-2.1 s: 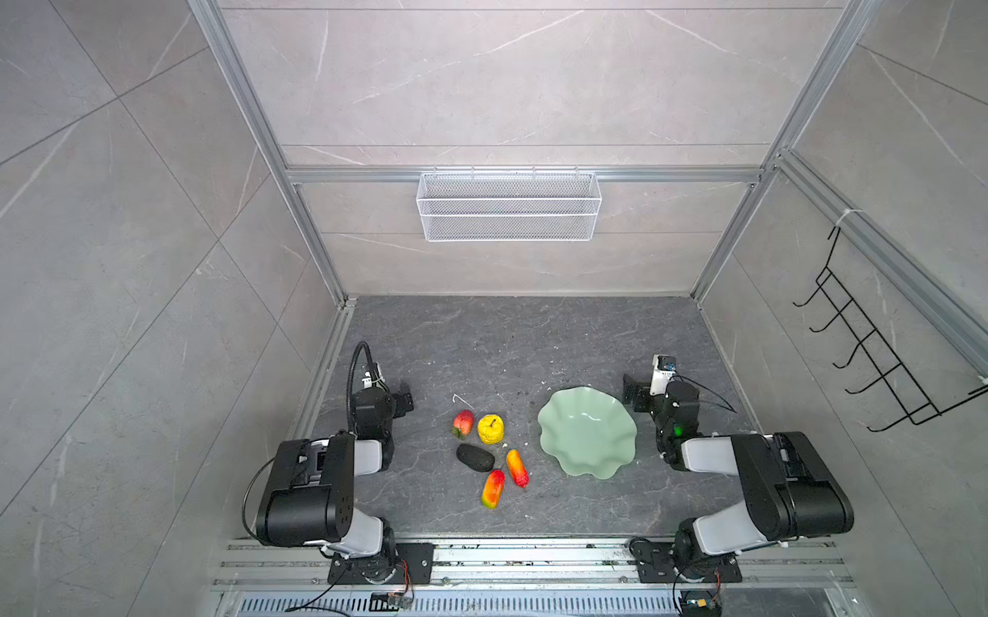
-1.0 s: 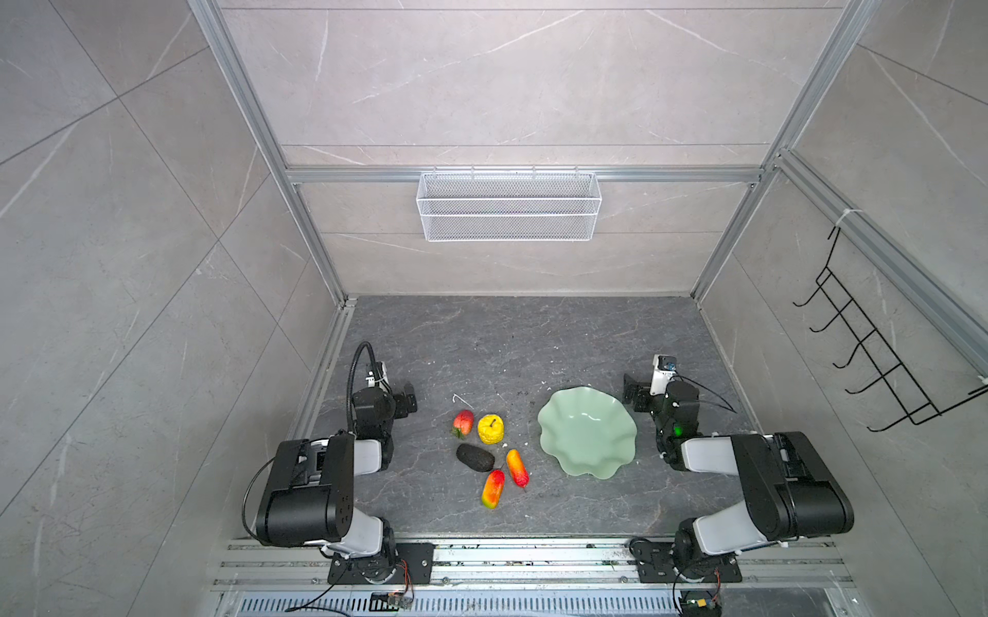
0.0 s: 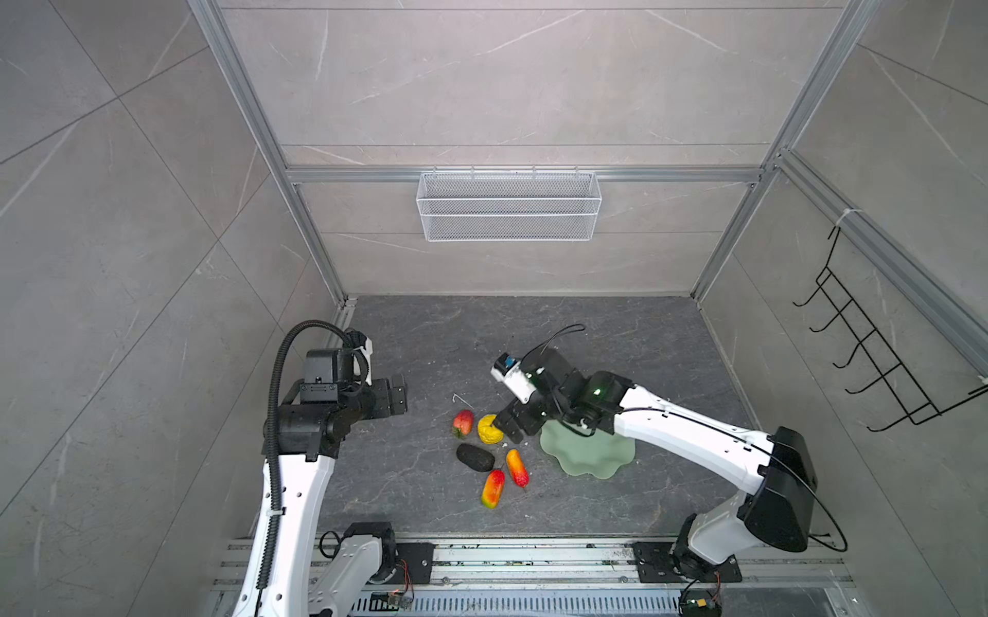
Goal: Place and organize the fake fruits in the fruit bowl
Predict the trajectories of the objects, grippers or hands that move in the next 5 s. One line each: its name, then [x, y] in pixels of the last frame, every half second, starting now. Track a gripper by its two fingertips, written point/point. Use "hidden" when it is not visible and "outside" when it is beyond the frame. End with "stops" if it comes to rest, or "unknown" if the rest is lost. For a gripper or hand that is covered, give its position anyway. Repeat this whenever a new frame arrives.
dark avocado: [476, 457] [476, 457] [474, 456] [481, 445] [553, 396] [575, 426] [569, 420] [560, 410] [560, 410] hidden [560, 410]
left gripper: [406, 387]/[406, 412] [409, 400]/[409, 426] [417, 399]/[417, 425] [423, 395]/[422, 423] stops
right gripper: [516, 443]/[496, 423] [486, 485]/[466, 464] [478, 478]/[459, 457] [483, 461]/[468, 442] [553, 412]/[539, 392] [575, 440]/[564, 420] [568, 433]/[557, 412] [559, 424]/[548, 400] [542, 422]/[529, 398] [501, 441]/[483, 420] [490, 442]/[475, 423]

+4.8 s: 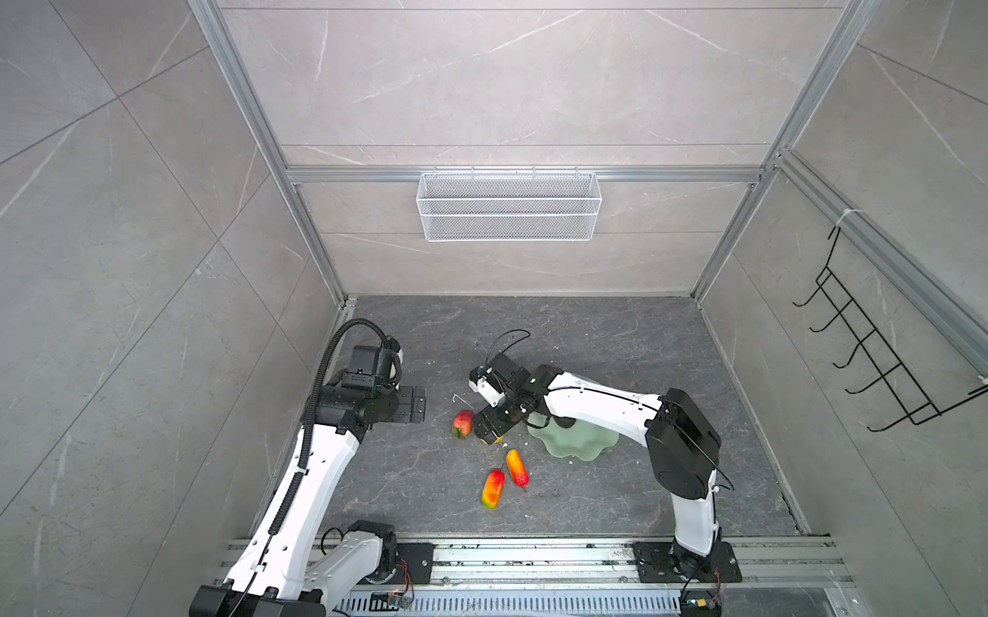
yellow apple: [491, 429] [492, 427] [528, 412] [582, 393] [581, 400] [584, 406] [584, 407] hidden hidden hidden hidden
right gripper: [489, 444]/[474, 424] [491, 438]/[476, 420] [526, 420]/[515, 401] [576, 400]/[570, 378] [573, 405]/[569, 384] [568, 406]/[563, 380] [552, 410]/[541, 386] [499, 460]/[483, 438] [471, 446]/[457, 423] [456, 437]/[445, 414] [461, 431]/[450, 411]

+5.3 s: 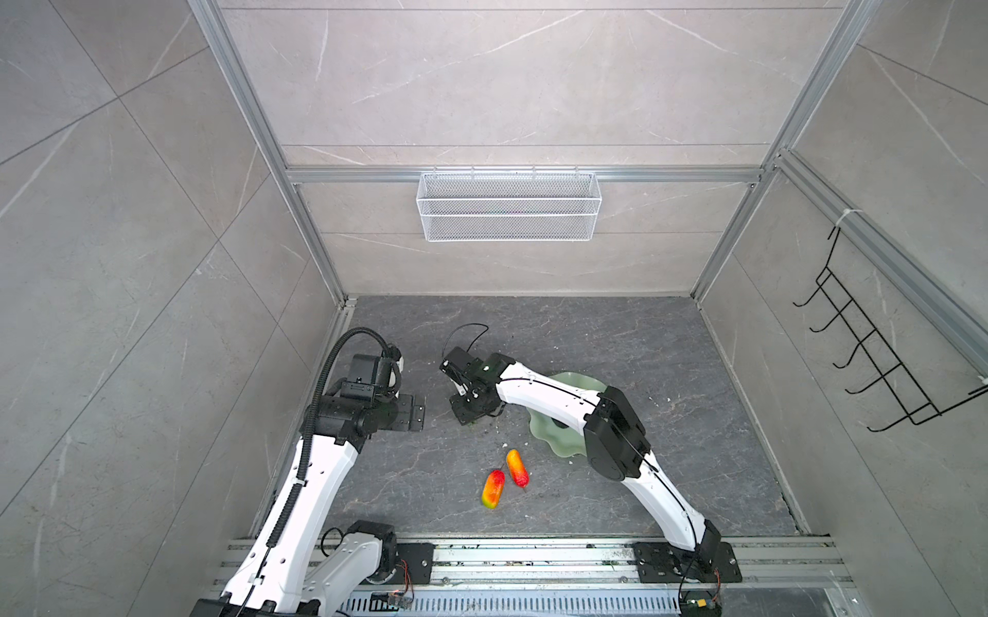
right gripper: [463, 424]/[452, 404] [487, 424]/[476, 404] [590, 426]/[582, 404] [596, 436]/[590, 413] [592, 430]/[586, 408] [592, 430]/[586, 409] [585, 425]/[578, 402] [571, 412]/[562, 386] [519, 468]/[501, 445] [515, 483]/[498, 462] [515, 479]/[500, 462]

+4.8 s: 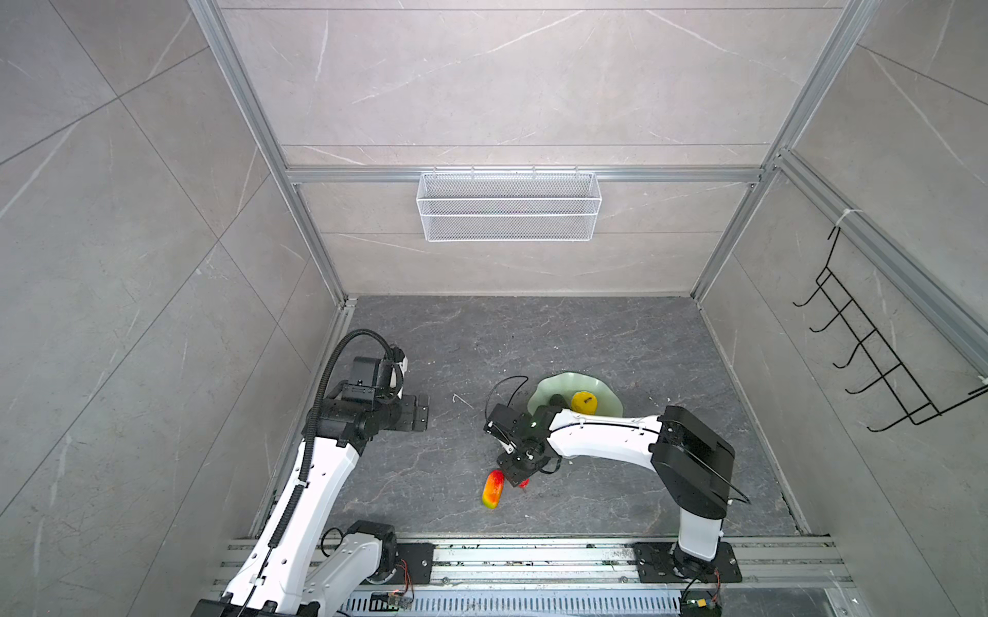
slim orange-red mango: [517, 467] [521, 454] [549, 420] [550, 415] [549, 417] hidden [550, 418] stops
plump red-yellow mango: [492, 487] [492, 487] [492, 487] [492, 487] [492, 487] [492, 487] [492, 487] [492, 487] [493, 488] [506, 474] [564, 420]
right gripper: [516, 483]/[500, 466] [518, 469]/[504, 453] [546, 436]/[536, 417] [547, 428]/[536, 405] [533, 438]/[518, 414] [508, 477]/[488, 455] [491, 506]/[471, 483] [481, 508]/[462, 485] [481, 497]/[466, 477] [497, 482]/[484, 463] [558, 429]/[552, 408]

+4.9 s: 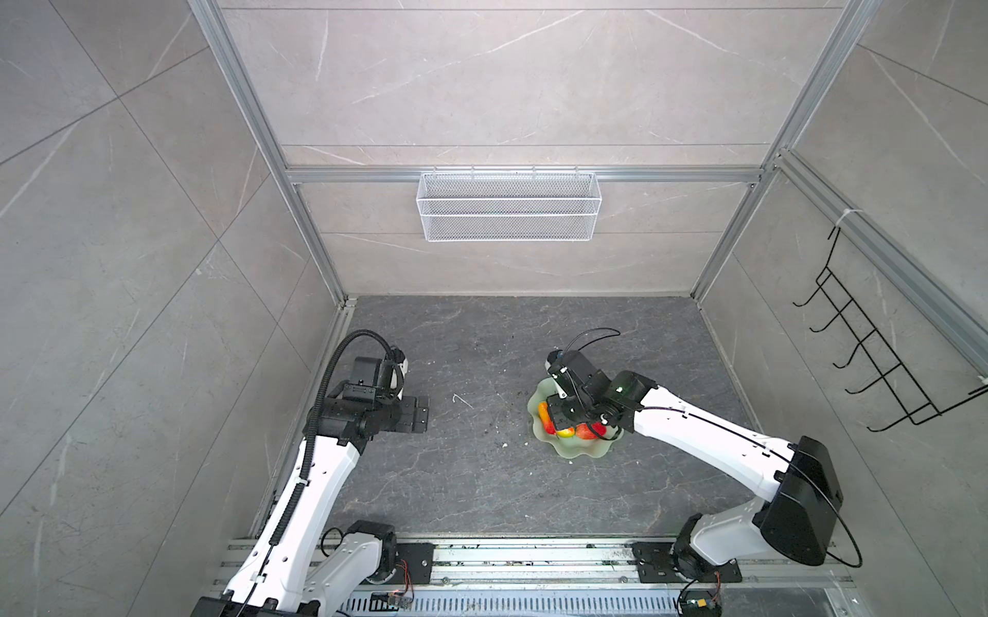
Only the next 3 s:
left gripper: [428, 404]/[426, 430] [428, 403]/[426, 429] [428, 401]/[426, 427] [429, 394]/[428, 422] [425, 385]/[427, 408] [415, 385]/[418, 406] [409, 393]/[412, 413]
right gripper: [557, 429]/[551, 407] [561, 432]/[555, 410] [563, 434]/[559, 411] [595, 404]/[594, 377] [646, 387]/[653, 365] [638, 390]/[643, 369] [628, 403]/[633, 383]

